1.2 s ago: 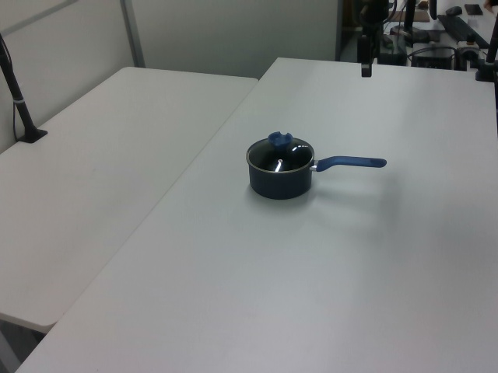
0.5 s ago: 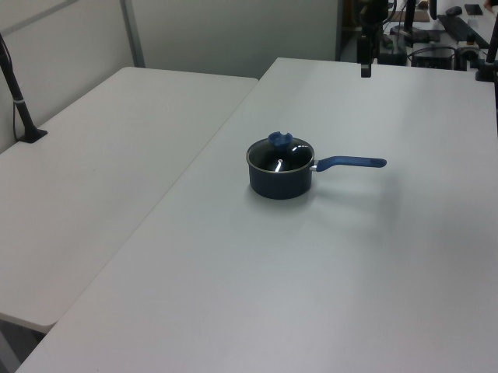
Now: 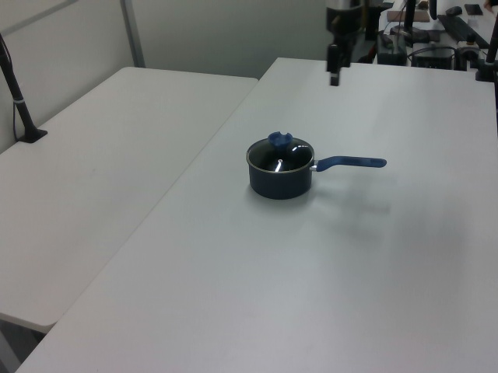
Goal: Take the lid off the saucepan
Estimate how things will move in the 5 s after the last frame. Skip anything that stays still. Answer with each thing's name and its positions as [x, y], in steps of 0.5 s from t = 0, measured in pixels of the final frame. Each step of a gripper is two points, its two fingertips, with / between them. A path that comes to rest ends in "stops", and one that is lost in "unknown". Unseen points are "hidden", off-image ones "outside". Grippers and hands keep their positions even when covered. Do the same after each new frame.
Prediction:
glass lid with blue knob: [280, 153] [280, 153] [280, 153] [280, 153] [280, 153] [281, 147] [311, 121] [343, 128] [353, 147] [354, 156] [353, 155]
robot gripper: [335, 84]/[346, 66] [300, 109]/[315, 91] [276, 134]/[294, 117] [271, 144]/[289, 126] [273, 147]/[286, 133] [275, 142]/[285, 131] [306, 116]/[315, 105] [338, 124]/[346, 113] [348, 144]/[356, 132] [351, 155]/[358, 139] [354, 114]/[362, 98]

